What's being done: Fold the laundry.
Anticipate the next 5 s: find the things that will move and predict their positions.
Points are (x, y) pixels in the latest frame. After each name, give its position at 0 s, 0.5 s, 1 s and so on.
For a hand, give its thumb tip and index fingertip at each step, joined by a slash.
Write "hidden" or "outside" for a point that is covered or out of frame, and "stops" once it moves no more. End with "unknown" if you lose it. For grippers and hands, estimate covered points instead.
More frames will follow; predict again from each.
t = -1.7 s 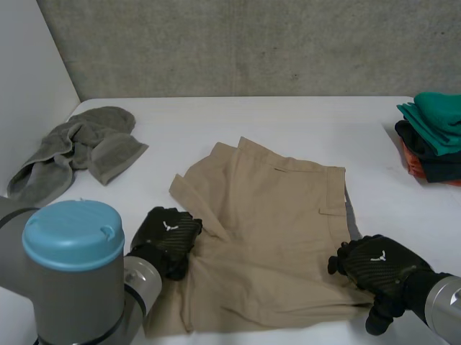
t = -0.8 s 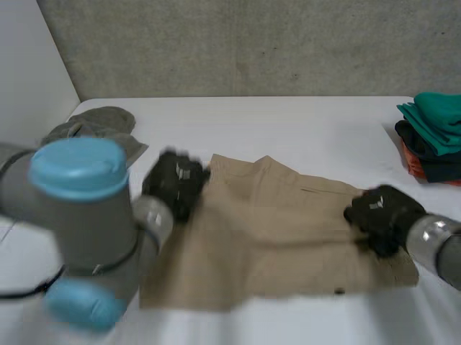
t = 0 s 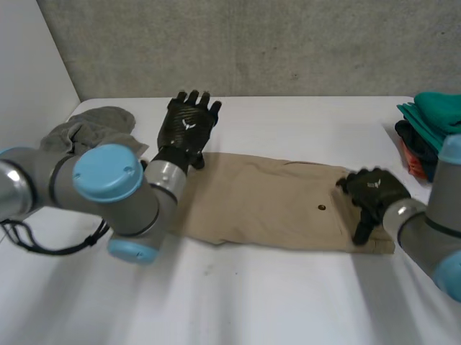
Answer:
tan shorts: (274, 203) (271, 210) (269, 216) (267, 217) (265, 216) (264, 216) (262, 208) (354, 150) (445, 92) (442, 117) (441, 116)
left robot hand: (200, 165)/(218, 104) (193, 156)/(207, 88) (187, 148)/(197, 72) (209, 164)/(230, 85) (239, 187)/(275, 105) (268, 211)/(320, 125) (266, 213)/(318, 129) (263, 205)/(315, 118) (260, 197)/(312, 107) (263, 197)/(316, 107) (235, 166)/(285, 69)
right robot hand: (359, 241)/(339, 183) (317, 225)/(288, 162) (275, 209)/(237, 141) (273, 223)/(240, 160) (282, 244)/(257, 189) (290, 265)/(273, 218) (281, 234)/(268, 190) outside outside outside outside

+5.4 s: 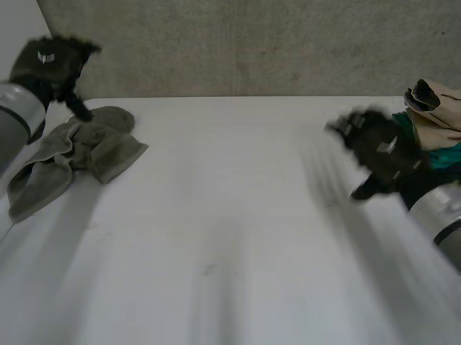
grey towel: (76, 155) (81, 152) (173, 179) (242, 205) (247, 207) (244, 202) (259, 177) (264, 180) (240, 134) (232, 84) (244, 213)
left robot hand: (88, 118)/(99, 48) (99, 139)/(110, 100) (225, 186)/(241, 148) (225, 218)/(246, 162) (158, 233)/(181, 170) (137, 250)/(160, 190) (144, 235)/(159, 190) (131, 191)/(138, 166) (83, 106)/(90, 85) (71, 78)/(78, 60) (91, 233)/(109, 208)
right robot hand: (354, 196)/(328, 127) (349, 238)/(318, 172) (355, 249)/(333, 184) (381, 225)/(365, 159) (372, 203)/(356, 148) (335, 187)/(320, 154) (330, 122)/(313, 82) (357, 116)/(341, 81) (391, 111)/(378, 89) (393, 80)/(388, 58) (403, 216)/(384, 195)

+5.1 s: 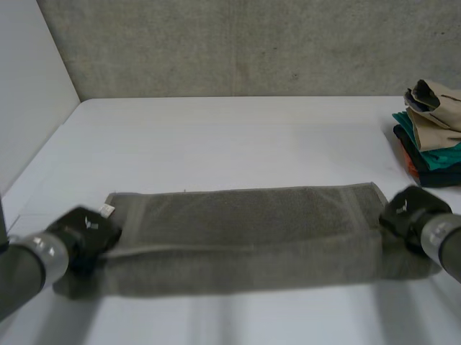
grey towel: (246, 239) (244, 224) (246, 221) (246, 224) (245, 227) (244, 231) (248, 229) (246, 223) (242, 225) (238, 235) (235, 237)
left robot hand: (95, 265)/(115, 237) (125, 207)/(141, 164) (130, 213)/(147, 155) (150, 221)/(170, 158) (181, 226)/(205, 160) (211, 232)/(239, 162) (198, 216)/(209, 156) (151, 212)/(158, 146) (144, 204)/(155, 129) (190, 220)/(203, 149) (211, 251)/(227, 187)
right robot hand: (405, 243)/(383, 222) (375, 197)/(357, 160) (388, 218)/(372, 182) (379, 241)/(362, 205) (347, 251)/(325, 202) (316, 260)/(288, 200) (313, 264)/(290, 219) (263, 255)/(237, 223) (242, 239)/(214, 193) (269, 242)/(246, 170) (267, 272)/(246, 209)

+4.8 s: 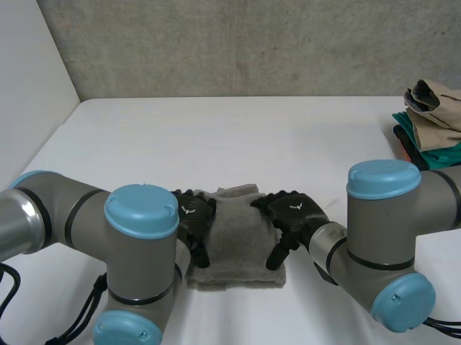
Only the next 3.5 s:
tan shorts: (441, 116) (441, 116) (441, 116) (441, 116) hidden (437, 127) (437, 132) (438, 134)
grey towel: (236, 237) (233, 237) (233, 233) (261, 182) (368, 50) (441, 94) (443, 100) (444, 103)
left robot hand: (203, 265)/(212, 203) (223, 231)/(249, 163) (238, 203)/(278, 131) (232, 195)/(272, 121) (219, 170)/(255, 88) (222, 179)/(260, 99) (231, 181)/(273, 95) (236, 182)/(281, 93)
right robot hand: (272, 266)/(254, 204) (261, 280)/(234, 217) (251, 283)/(221, 224) (272, 210)/(250, 171) (364, 50)/(339, 14) outside outside outside

